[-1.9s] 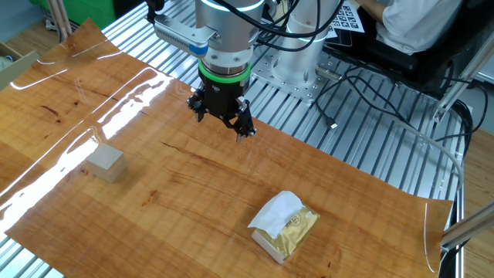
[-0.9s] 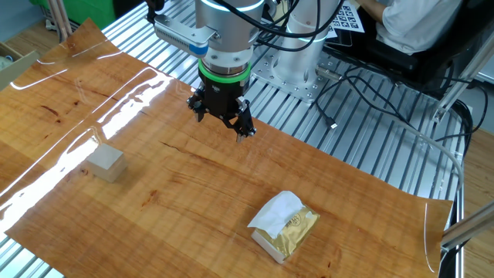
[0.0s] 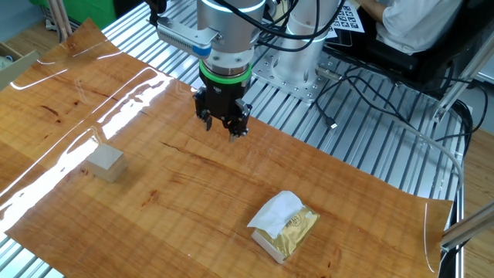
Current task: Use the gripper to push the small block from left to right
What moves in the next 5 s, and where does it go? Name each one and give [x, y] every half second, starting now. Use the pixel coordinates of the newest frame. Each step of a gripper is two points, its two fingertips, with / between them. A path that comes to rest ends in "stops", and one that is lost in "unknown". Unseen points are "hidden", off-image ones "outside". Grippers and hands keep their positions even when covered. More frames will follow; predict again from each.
gripper: [233, 138]/[208, 126] [221, 134]/[218, 133] [214, 138]/[214, 138] [208, 140]/[208, 140] [196, 145]/[196, 145] [173, 150]/[173, 150] [146, 150]/[146, 150] [132, 153]/[132, 153] stops

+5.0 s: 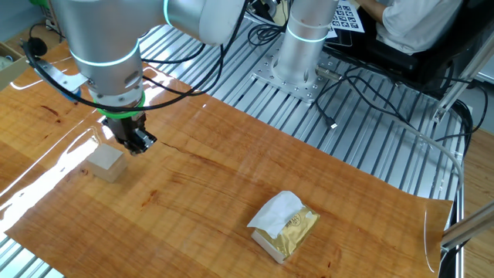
small wooden block: [106, 163] [106, 163] [106, 163] [106, 163] [106, 163] [106, 163] [106, 163] [106, 163] [112, 166] [122, 171] [134, 178]
gripper: [135, 152]/[135, 152] [129, 150]/[129, 150] [107, 150]/[107, 150] [94, 148]/[94, 148] [88, 145]/[88, 145] [88, 148]/[88, 148] [91, 152]/[91, 152] [94, 155]/[94, 155] [97, 158]/[97, 158] [107, 162]/[107, 162] [122, 169]/[122, 169]

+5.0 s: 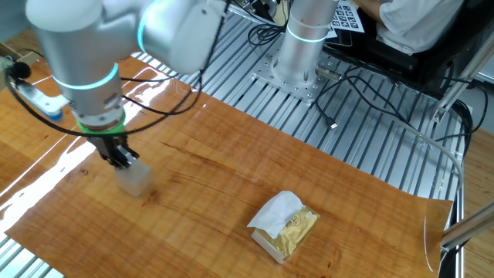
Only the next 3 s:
small wooden block: [134, 178] [147, 184] [160, 192] [169, 196] stops
gripper: [119, 167]/[119, 167] [132, 174]/[132, 174] [144, 178]/[144, 178] [156, 181]/[156, 181] [162, 183]/[162, 183] [157, 176]/[157, 176] [129, 144]/[129, 144]

